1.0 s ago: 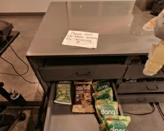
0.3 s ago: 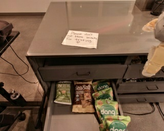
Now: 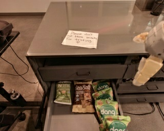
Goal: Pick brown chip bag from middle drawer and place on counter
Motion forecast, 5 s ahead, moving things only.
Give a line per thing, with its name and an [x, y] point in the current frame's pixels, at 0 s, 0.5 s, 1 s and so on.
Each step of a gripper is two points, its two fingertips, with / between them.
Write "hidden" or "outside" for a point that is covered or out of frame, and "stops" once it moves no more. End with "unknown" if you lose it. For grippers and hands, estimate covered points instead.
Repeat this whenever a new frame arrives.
robot gripper: [134, 40]/[136, 84] [115, 61]/[114, 99] [102, 81]/[97, 110] [101, 82]/[97, 111] [96, 83]/[93, 112] [92, 85]/[89, 112] [92, 85]/[88, 111] [91, 85]/[87, 110] [89, 84]/[83, 108] [87, 84]/[81, 106] [87, 84]/[81, 106]

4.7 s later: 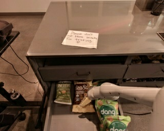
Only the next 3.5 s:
brown chip bag: [83, 97] [83, 97] [83, 97] [83, 96] [83, 96] [82, 96] [82, 100] [82, 104]
robot gripper: [87, 83]/[80, 106] [87, 85]/[82, 106] [87, 86]/[83, 105] [87, 87]/[83, 105] [85, 91]/[82, 101] [83, 94]/[82, 100] [84, 96]/[83, 103] [85, 97]/[84, 106]

